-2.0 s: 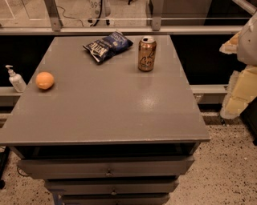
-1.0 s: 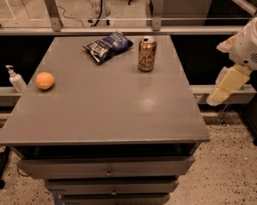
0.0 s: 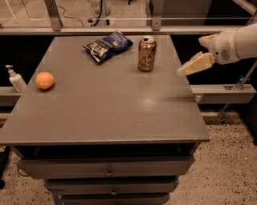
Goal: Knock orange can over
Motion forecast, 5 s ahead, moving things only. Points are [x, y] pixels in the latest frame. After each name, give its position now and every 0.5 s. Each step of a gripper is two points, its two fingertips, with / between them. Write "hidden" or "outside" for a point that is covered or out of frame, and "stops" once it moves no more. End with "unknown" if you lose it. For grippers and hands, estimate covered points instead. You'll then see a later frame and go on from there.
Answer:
orange soda can: [147, 54] [147, 54] [147, 54] [147, 54] [148, 53] [149, 49] [151, 44] [148, 43] [145, 42] [141, 49] [137, 56]
robot gripper: [179, 72]/[200, 40] [160, 65]/[179, 37] [145, 62]/[163, 36] [139, 62]/[154, 39] [139, 58]/[149, 42] [141, 53]/[147, 42] [143, 48]/[149, 37] [141, 51]/[145, 38] [140, 53]/[140, 39] [137, 61]/[134, 46] [134, 69]/[128, 54]

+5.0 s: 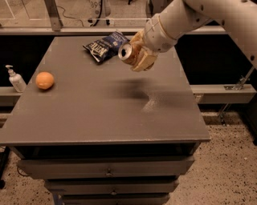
orange soda can: [137, 56] [130, 63] [127, 71] [128, 74] [129, 74] [131, 74] [139, 80] stops
robot gripper: [134, 69]/[128, 54] [129, 77]/[122, 61] [128, 84]/[120, 68] [130, 86]/[120, 71] [132, 86]/[121, 72] [137, 85]/[118, 67] [151, 87]/[112, 57] [152, 86]/[113, 57] [153, 86]/[114, 58] [164, 82]/[131, 49] [174, 79]/[149, 40]

